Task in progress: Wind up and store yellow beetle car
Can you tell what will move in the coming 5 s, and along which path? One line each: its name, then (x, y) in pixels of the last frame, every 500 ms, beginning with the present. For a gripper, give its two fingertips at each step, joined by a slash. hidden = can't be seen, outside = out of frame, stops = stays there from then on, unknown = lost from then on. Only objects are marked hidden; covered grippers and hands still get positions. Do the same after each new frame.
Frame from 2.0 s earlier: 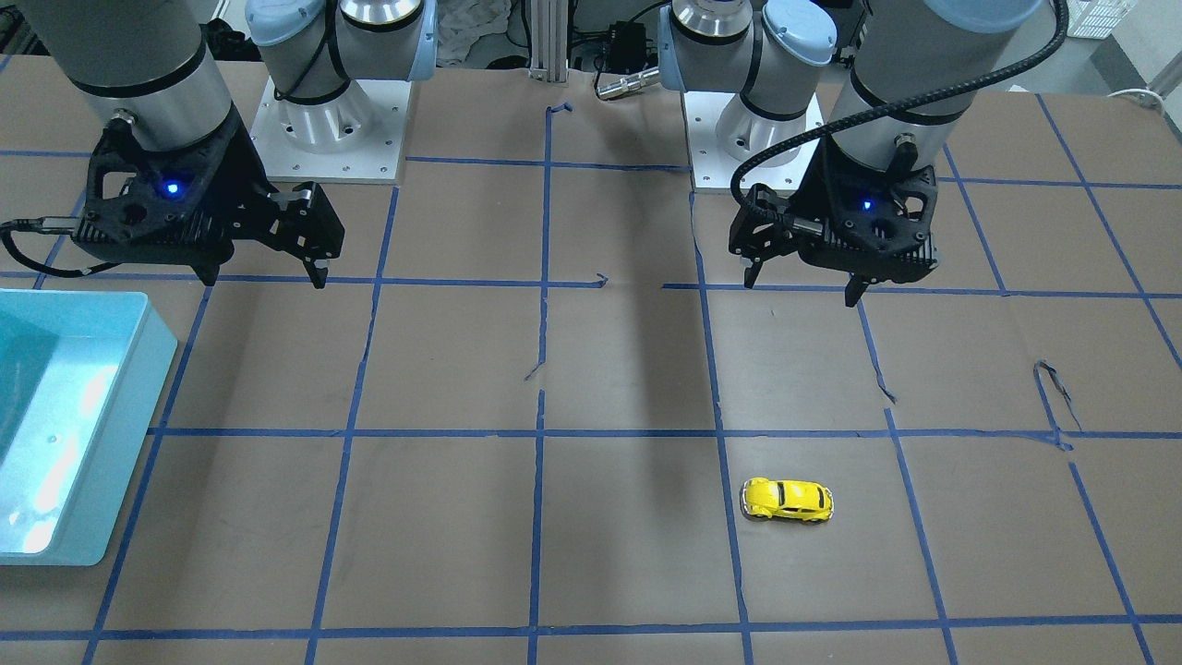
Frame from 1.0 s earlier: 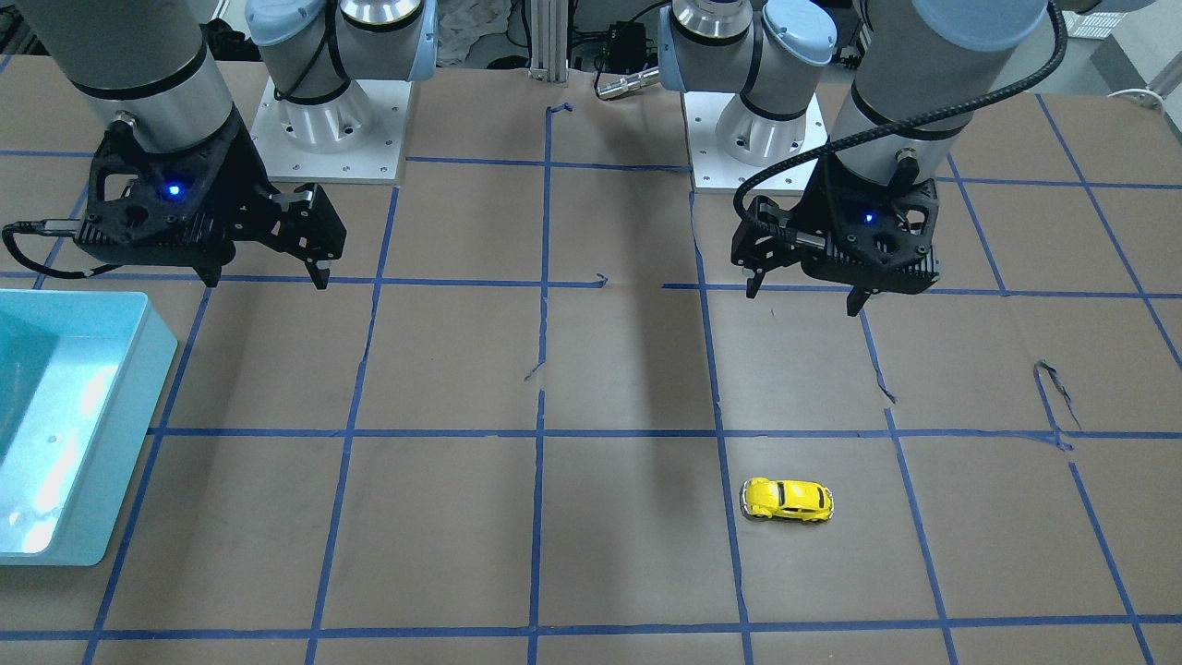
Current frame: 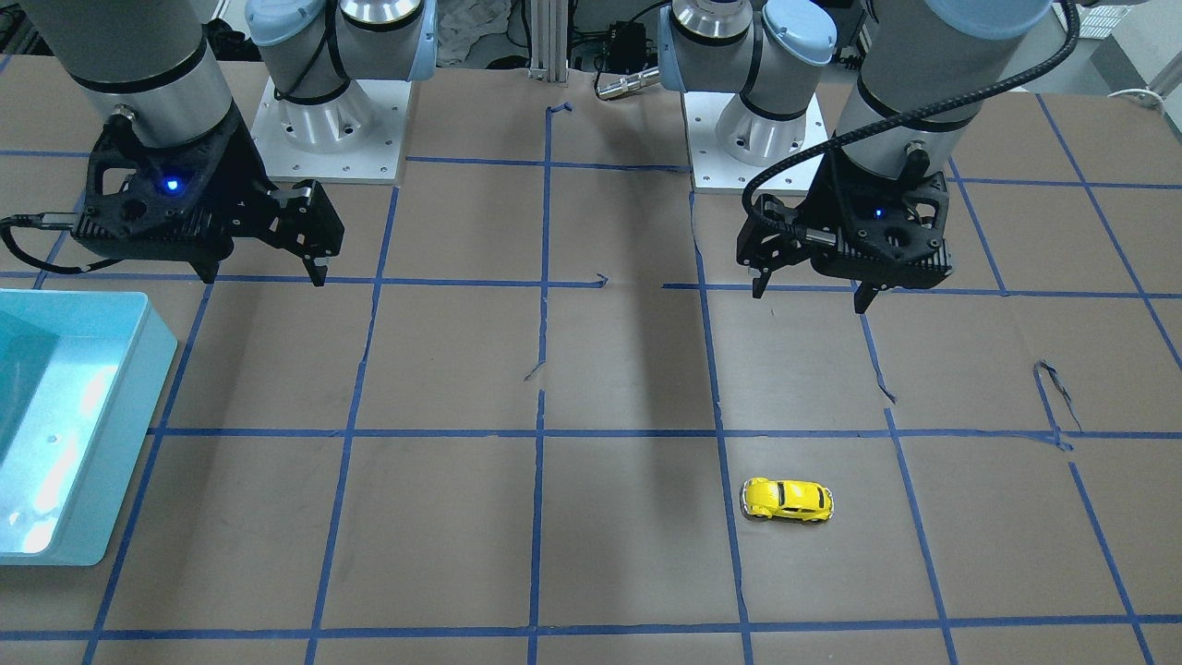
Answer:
robot's left gripper: (852, 305)/(760, 292) (855, 302)/(764, 290) (851, 303)/(759, 290) (846, 300)/(754, 286) (847, 296)/(755, 282) (847, 295)/(755, 281) (846, 297)/(754, 283) (838, 316)/(751, 320) (820, 338)/(753, 375) (798, 386)/(756, 442) (802, 415)/(775, 476)

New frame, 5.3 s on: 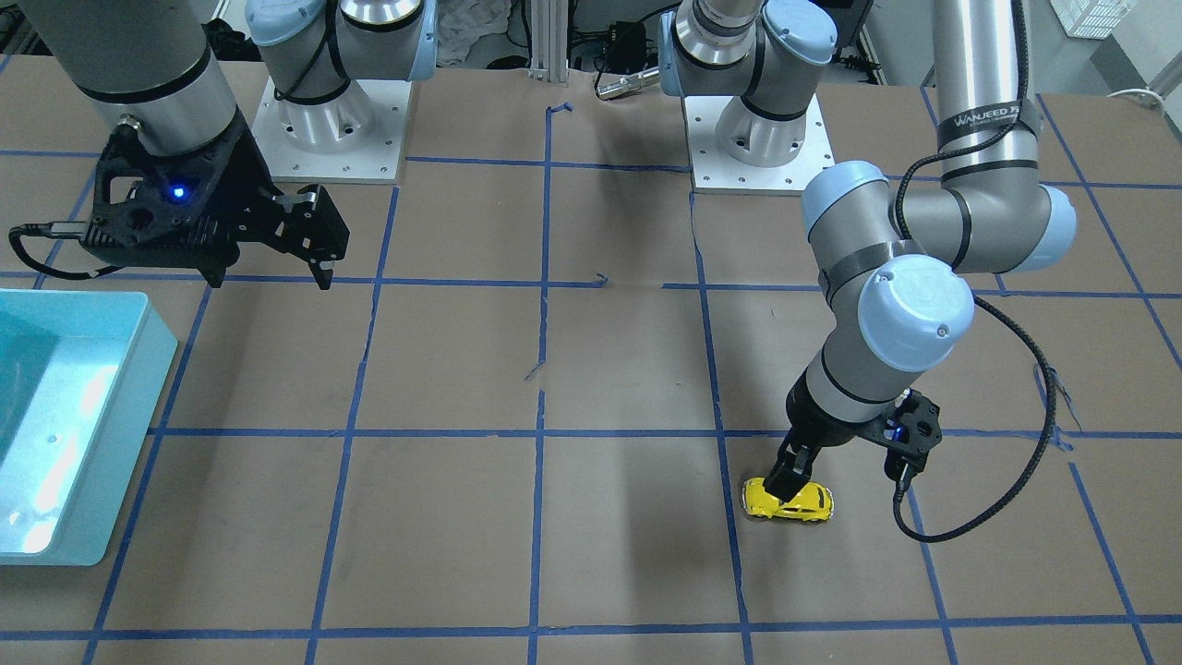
robot's left gripper: (796, 423)/(773, 484) (801, 440)/(786, 502) (792, 458)/(783, 522) (789, 468)/(783, 531) (797, 473)/(796, 536) (795, 474)/(794, 535) (792, 492)/(792, 523) (790, 489)/(790, 520) stops

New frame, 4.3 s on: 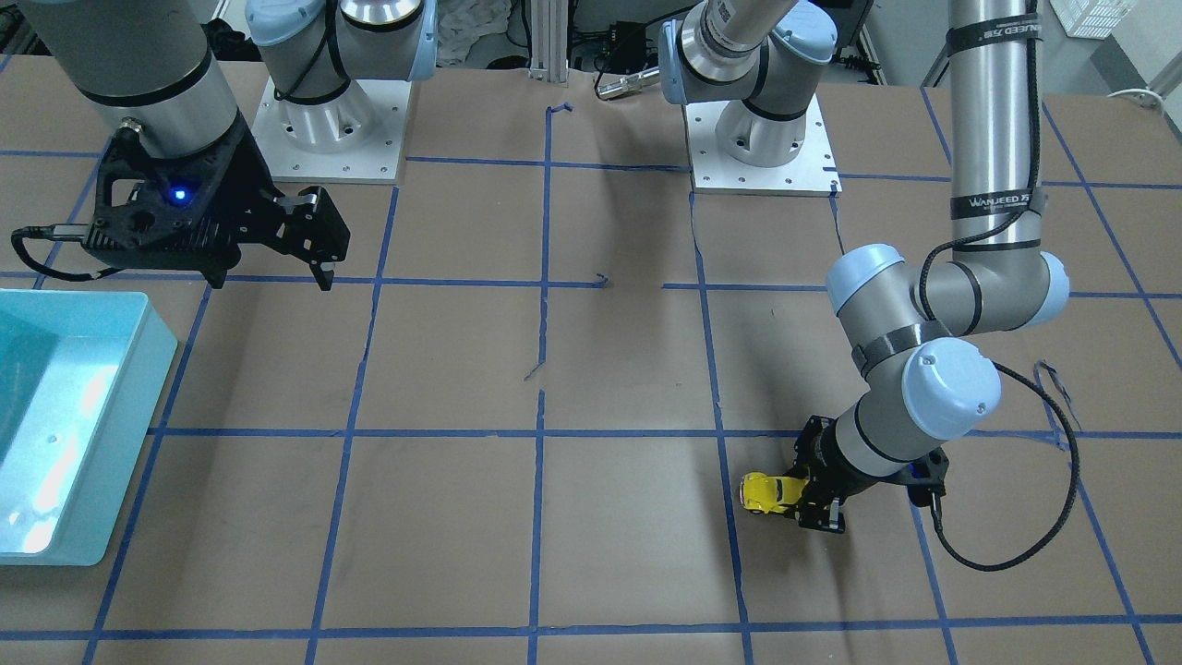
yellow beetle toy car: (785, 495) (785, 495) (785, 495) (793, 495) (804, 495) (811, 496) (819, 497) (826, 497) (833, 497) (840, 497) (819, 496)
robot's left gripper: (789, 482)/(791, 513) (787, 483)/(789, 515) (786, 483)/(788, 514) (793, 482)/(795, 513) (808, 483)/(812, 515) (814, 482)/(818, 514) (822, 484)/(826, 515) (827, 484)/(831, 515) (836, 484)/(841, 516) (840, 482)/(845, 514) (851, 482)/(859, 520)

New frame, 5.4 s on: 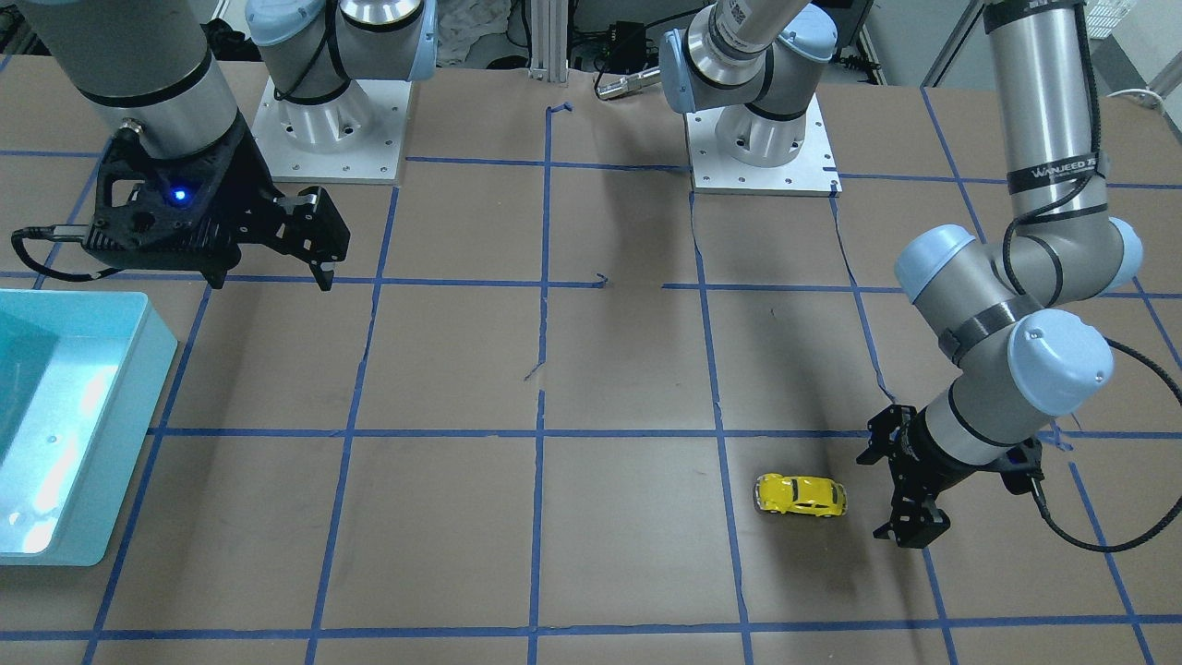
yellow beetle toy car: (800, 495) (676, 484) (553, 473) (482, 467) (478, 467) (474, 466) (471, 465) (471, 465) (470, 466) (455, 476) (439, 485)
robot's left gripper: (862, 465)/(878, 532) (866, 447)/(883, 516) (871, 430)/(877, 501) (860, 404)/(824, 464) (871, 369)/(793, 388) (874, 331)/(783, 327) (835, 299)/(744, 288) (828, 289)/(738, 276) (833, 278)/(744, 269) stops
robot's right gripper: (325, 281)/(227, 279) (325, 281)/(226, 279) (325, 281)/(226, 279) (324, 281)/(225, 279) (320, 281)/(221, 278) (339, 341)/(246, 340) (428, 424)/(343, 443) (508, 408)/(454, 465) (486, 420)/(479, 488) (473, 437)/(474, 499) (465, 457)/(465, 488)

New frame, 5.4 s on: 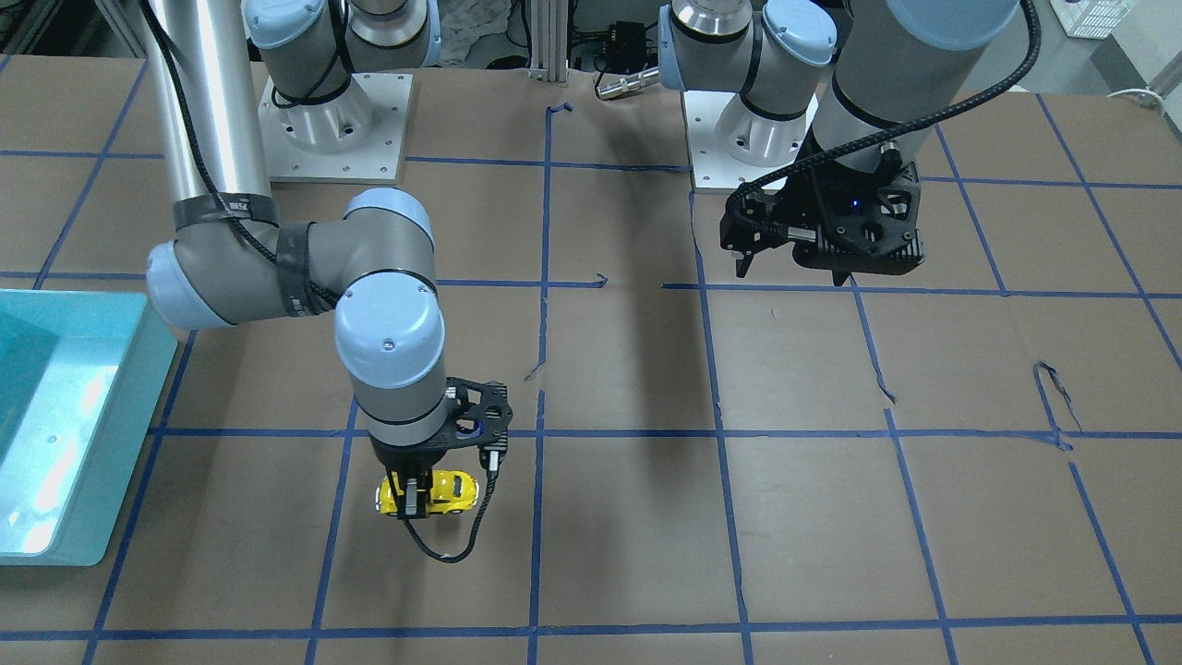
yellow beetle toy car: (427, 493) (278, 483) (130, 472) (8, 462) (24, 453) (40, 443) (55, 434) stops
robot's right gripper: (427, 470)/(426, 503) (263, 487)/(254, 523) (61, 473)/(43, 511) outside (27, 426)/(18, 457) (10, 400)/outside (4, 381)/outside (122, 308)/(13, 361) (288, 278)/(180, 304) (359, 274)/(256, 287) (370, 279)/(269, 284)

